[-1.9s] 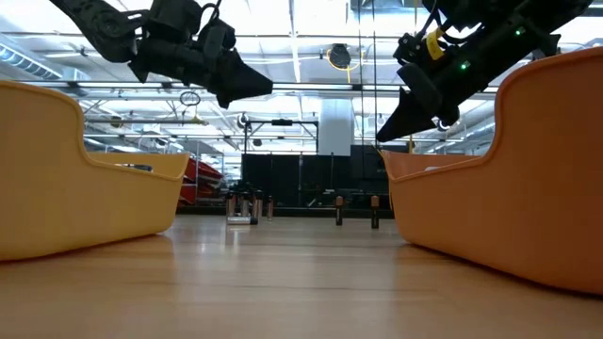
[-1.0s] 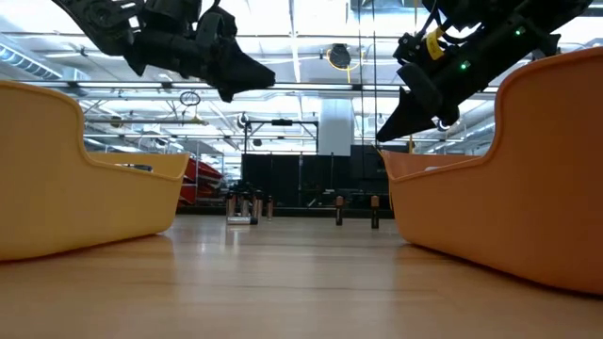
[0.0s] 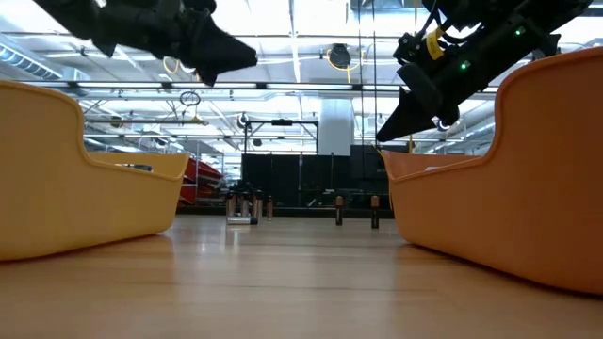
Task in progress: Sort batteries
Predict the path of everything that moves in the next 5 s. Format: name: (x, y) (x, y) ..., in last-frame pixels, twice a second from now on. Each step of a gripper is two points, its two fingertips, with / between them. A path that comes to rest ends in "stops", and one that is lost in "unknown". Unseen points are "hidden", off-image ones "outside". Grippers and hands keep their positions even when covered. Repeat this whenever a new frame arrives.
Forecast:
robot's left gripper: (256, 61)/(254, 53) (252, 72)/(249, 65) (257, 45)/(255, 38) (258, 28)/(256, 22) (258, 35)/(256, 29) (257, 47)/(255, 39) stops

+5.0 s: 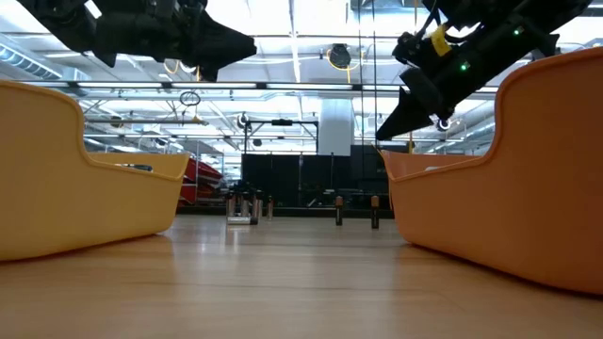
silver and black battery: (233, 205) (233, 205) (233, 205) (233, 205) (233, 205) (233, 205) (233, 205) (233, 205) (233, 205) (233, 205) (236, 191)
robot's left gripper: (256, 49)/(253, 41) (253, 58)/(249, 49) (249, 89)/(251, 84) (246, 92)/(247, 86) (235, 133)/(237, 130) (232, 161)/(236, 159) (225, 187)/(230, 187) (233, 187)/(238, 188) (231, 199)/(236, 200) (232, 200)/(234, 200) (230, 193)/(231, 193)
robot's right gripper: (377, 146)/(378, 146) (377, 147)/(378, 147) (357, 122)/(359, 124) (347, 85)/(347, 88) (344, 87)/(345, 91) (349, 100)/(350, 104) (355, 96)/(356, 100) (353, 109)/(354, 112) stops

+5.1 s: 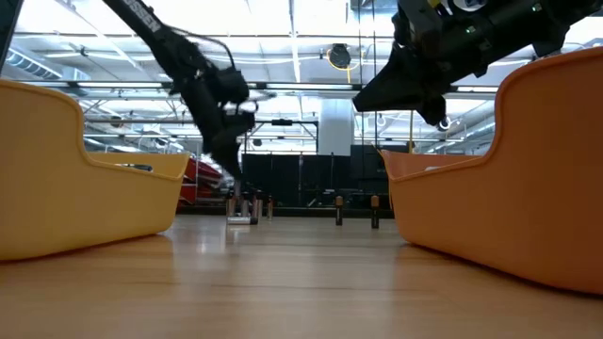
silver and black battery: (237, 187) (236, 110) (159, 68) (113, 58) (86, 69) hidden hidden hidden hidden hidden hidden
robot's left gripper: (238, 179)/(239, 179) (236, 103)/(236, 101) (167, 63)/(162, 57) (124, 53)/(116, 46) (98, 63)/(88, 56) (57, 153)/(35, 146) (52, 152)/(18, 140) (121, 83)/(96, 68) (208, 103)/(203, 99) (224, 162)/(223, 165) (226, 201)/(228, 206)
robot's right gripper: (354, 114)/(355, 117) (359, 124)/(360, 127) (353, 135)/(355, 137) (345, 159)/(347, 160) (344, 159)/(346, 160) (343, 156)/(344, 158) (341, 154)/(343, 156) (340, 152)/(342, 155) (339, 154)/(344, 159) stops

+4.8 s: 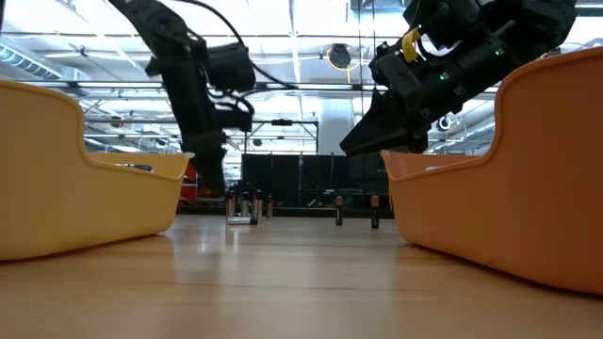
silver and black battery: (230, 208) (230, 208) (224, 208) (221, 191) (197, 152) hidden hidden hidden hidden hidden hidden
copper-top black battery: (375, 212) (375, 212) (375, 212) (375, 212) (375, 212) (375, 212) (375, 212) (375, 212) (375, 212) (377, 212) (383, 184)
robot's left gripper: (221, 191)/(222, 196) (232, 202)/(235, 208) (230, 210)/(230, 211) (226, 194)/(227, 195) (218, 159)/(217, 159) (129, 117)/(122, 111) (109, 175)/(81, 164) (257, 56)/(245, 53) (267, 70)/(261, 65) (260, 68)/(255, 62) (260, 67)/(255, 61)
robot's right gripper: (341, 157)/(346, 162) (341, 157)/(345, 161) (341, 154)/(345, 160) (342, 156)/(346, 161) (344, 159)/(348, 164) (343, 159)/(347, 164) (342, 158)/(347, 163) (350, 152)/(355, 155) (369, 183)/(378, 182) (367, 201)/(373, 200) (360, 214)/(365, 213)

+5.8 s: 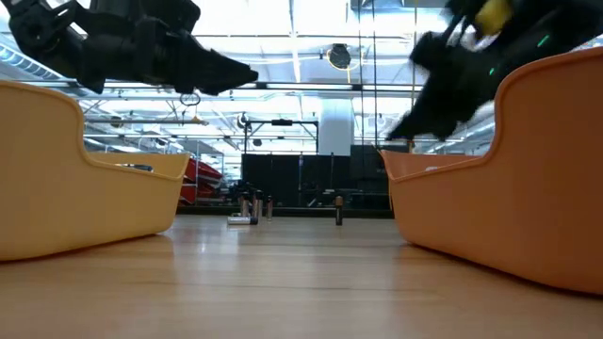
copper-top black battery: (394, 138) (464, 129) hidden hidden hidden hidden hidden hidden hidden hidden hidden
robot's left gripper: (258, 75)/(249, 69) (260, 88)/(255, 83) (261, 72)/(255, 66) (261, 73)/(254, 66) (261, 73)/(254, 67) (270, 80)/(265, 71) (276, 79)/(276, 65) (281, 62)/(281, 46) (282, 53)/(282, 35) (282, 49)/(281, 28) (267, 81)/(267, 62)
robot's right gripper: (387, 150)/(387, 150) (465, 132)/(461, 141) (409, 136)/(411, 144) (377, 134)/(379, 140) (366, 151)/(369, 156) (360, 159)/(363, 163) (353, 151)/(355, 154) (350, 142)/(356, 145) (350, 139)/(355, 141) (340, 153)/(344, 154) (341, 169)/(342, 170)

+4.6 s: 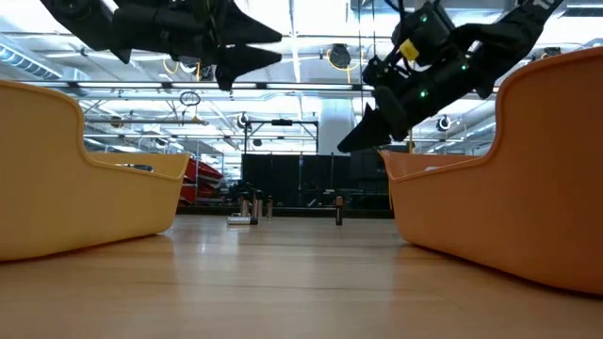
robot's left gripper: (281, 55)/(281, 35) (262, 80)/(263, 61) (259, 72)/(257, 51) (258, 72)/(257, 51) (258, 73)/(256, 53) (257, 75)/(256, 55) (257, 74)/(256, 55) (257, 76)/(255, 56) (257, 77)/(257, 62) (239, 105)/(236, 94) (242, 111)/(235, 100)
robot's right gripper: (339, 157)/(342, 157) (345, 174)/(347, 175) (349, 180)/(352, 181) (354, 178)/(357, 179) (346, 178)/(349, 179) (346, 179)/(349, 180) (341, 188)/(344, 188) (341, 187)/(343, 187) (339, 195)/(341, 195) (346, 194)/(348, 194) (348, 199)/(351, 198)

